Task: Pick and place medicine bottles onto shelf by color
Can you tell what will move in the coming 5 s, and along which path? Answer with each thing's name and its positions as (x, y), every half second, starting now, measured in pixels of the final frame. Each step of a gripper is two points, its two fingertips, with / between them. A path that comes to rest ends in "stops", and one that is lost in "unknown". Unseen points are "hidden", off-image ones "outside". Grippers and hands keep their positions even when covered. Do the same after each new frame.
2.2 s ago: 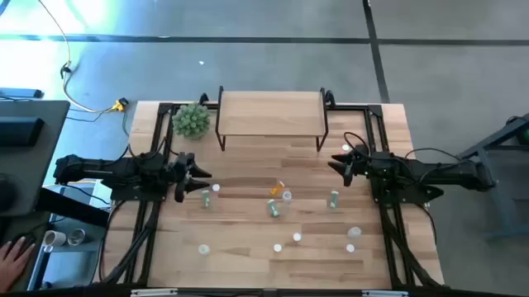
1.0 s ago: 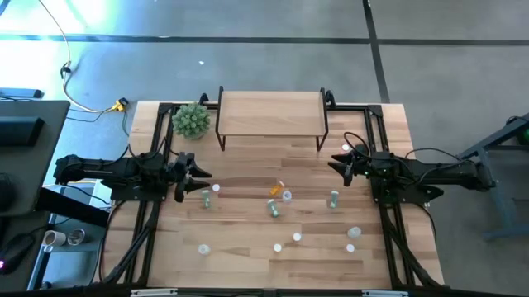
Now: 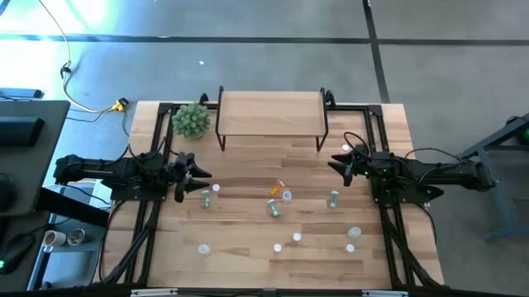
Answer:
robot's left gripper: (212, 178)/(210, 185) (212, 178)/(210, 185) (212, 178)/(210, 185) (212, 178)/(210, 185) (212, 178)/(210, 185) (212, 178)/(210, 185) (212, 178)/(210, 185) (212, 178)/(210, 185) (212, 174)/(211, 182) (212, 169)/(212, 178) (211, 159)/(211, 168)

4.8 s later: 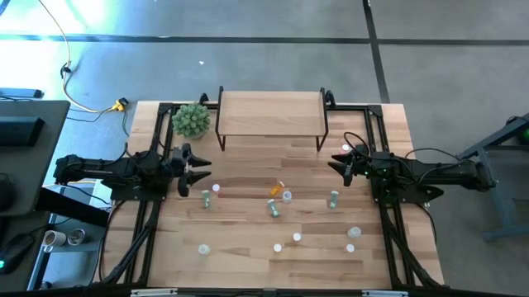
pink bottle with white cap: (217, 190) (217, 190) (217, 190) (217, 190) (217, 190) (217, 189) (219, 185) (224, 180) (233, 144) (220, 88) (223, 89)
robot's left gripper: (212, 164)/(212, 173) (211, 160)/(212, 170) (214, 175)/(215, 184) (215, 179)/(215, 188) (216, 182)/(216, 191) (218, 182)/(218, 191) (218, 184)/(218, 189) (226, 176)/(227, 181) (235, 137)/(237, 143) (220, 82)/(224, 87) (230, 82)/(234, 86)

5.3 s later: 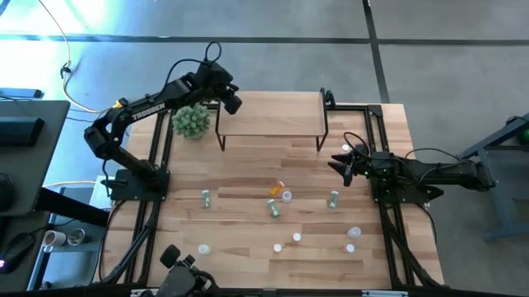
robot's left gripper: (230, 89)/(234, 92) (232, 94)/(235, 98) (231, 94)/(235, 98) (231, 92)/(237, 97) (230, 85)/(236, 91) (227, 92)/(232, 100) (230, 127)/(233, 135) (233, 156)/(234, 164) (234, 177)/(234, 186) stops

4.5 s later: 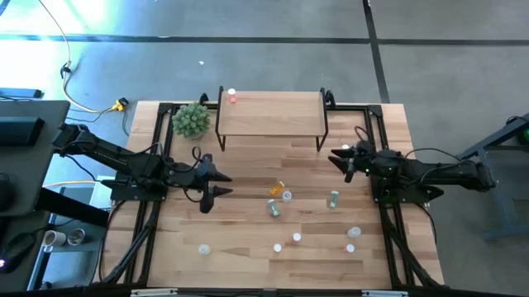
white medicine bottle: (287, 197) (287, 197) (287, 197) (287, 197) (287, 197) (287, 197) (287, 197) (287, 197) (287, 192) (288, 171) (295, 143)
robot's right gripper: (328, 156)/(330, 151) (331, 156)/(331, 149) (325, 164)/(325, 156) (310, 177)/(310, 166) (298, 185)/(299, 172) (289, 197)/(289, 185) (286, 202)/(286, 189) (287, 202)/(286, 192) (286, 200)/(286, 194) (286, 186)/(286, 179) (293, 136)/(296, 129)

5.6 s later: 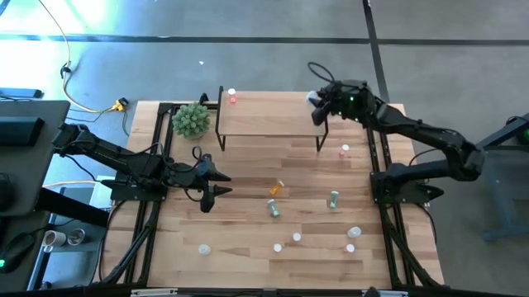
robot's left gripper: (231, 181)/(232, 190) (231, 179)/(232, 188) (231, 179)/(232, 188) (231, 179)/(232, 188) (231, 179)/(232, 188) (231, 179)/(232, 188) (231, 180)/(232, 190) (226, 190)/(226, 199) (219, 205)/(218, 214) (218, 196)/(219, 206) (209, 190)/(214, 196)
robot's right gripper: (310, 98)/(314, 94) (310, 100)/(314, 98) (309, 96)/(314, 93) (307, 100)/(312, 97) (306, 100)/(311, 97) (305, 100)/(313, 95) (308, 95)/(316, 89) (309, 105)/(316, 98) (302, 123)/(308, 115) (296, 146)/(300, 137) (296, 150)/(301, 140)

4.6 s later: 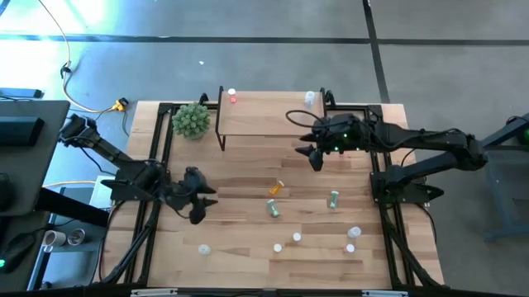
green bottle with white cap: (206, 199) hidden (206, 199) hidden hidden hidden hidden (219, 192) (241, 179) (255, 166) (255, 163)
robot's left gripper: (216, 192)/(218, 201) (208, 192)/(213, 197) (205, 194)/(211, 199) (202, 195)/(209, 198) (200, 197)/(208, 200) (197, 200)/(204, 204) (199, 201)/(203, 203) (216, 194)/(219, 198) (242, 180)/(244, 184) (255, 165)/(256, 170) (256, 159)/(258, 165)
robot's right gripper: (295, 150)/(299, 140) (297, 151)/(302, 141) (299, 152)/(304, 142) (300, 153)/(304, 143) (300, 153)/(304, 143) (300, 152)/(304, 143) (299, 152)/(304, 143) (296, 150)/(301, 140) (288, 147)/(292, 137) (272, 159)/(272, 147) (259, 160)/(259, 147)

